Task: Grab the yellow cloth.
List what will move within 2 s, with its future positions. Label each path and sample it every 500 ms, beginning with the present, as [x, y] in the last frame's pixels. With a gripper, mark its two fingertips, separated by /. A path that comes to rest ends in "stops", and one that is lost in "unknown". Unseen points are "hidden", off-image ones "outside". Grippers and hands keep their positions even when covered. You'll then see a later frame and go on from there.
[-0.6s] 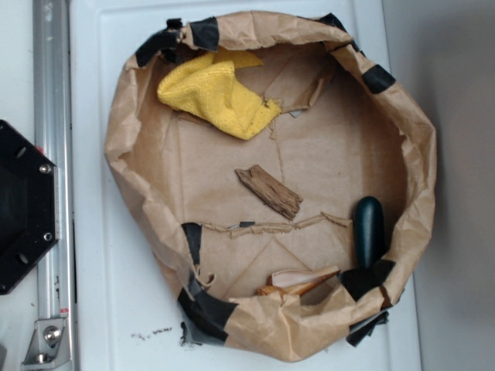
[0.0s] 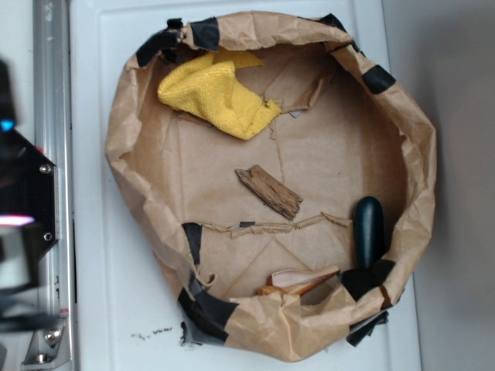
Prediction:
black robot gripper: outside [246, 158]/[311, 187] [226, 117]/[282, 142] [219, 103]/[264, 122] [214, 94]/[254, 111]

